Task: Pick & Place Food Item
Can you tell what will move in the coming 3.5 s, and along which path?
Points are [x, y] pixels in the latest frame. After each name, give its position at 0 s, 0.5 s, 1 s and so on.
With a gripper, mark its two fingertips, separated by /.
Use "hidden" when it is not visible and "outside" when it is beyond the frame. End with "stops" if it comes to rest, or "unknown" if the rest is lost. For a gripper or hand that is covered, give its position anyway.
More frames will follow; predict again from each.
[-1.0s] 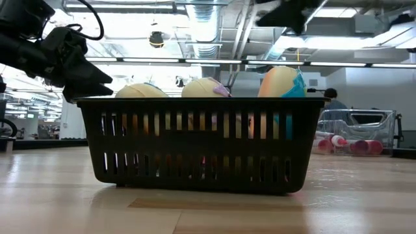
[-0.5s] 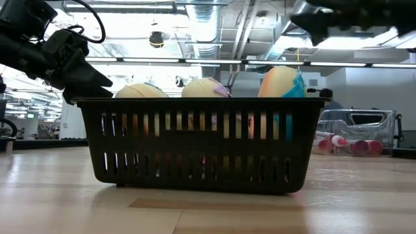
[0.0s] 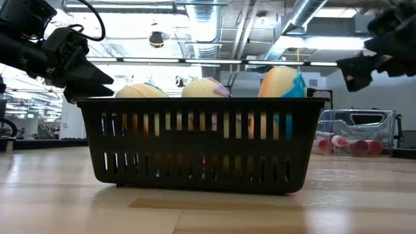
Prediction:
robot's right gripper: [360, 46]/[336, 64] [344, 53]/[327, 69] [349, 53]/[330, 69] stops

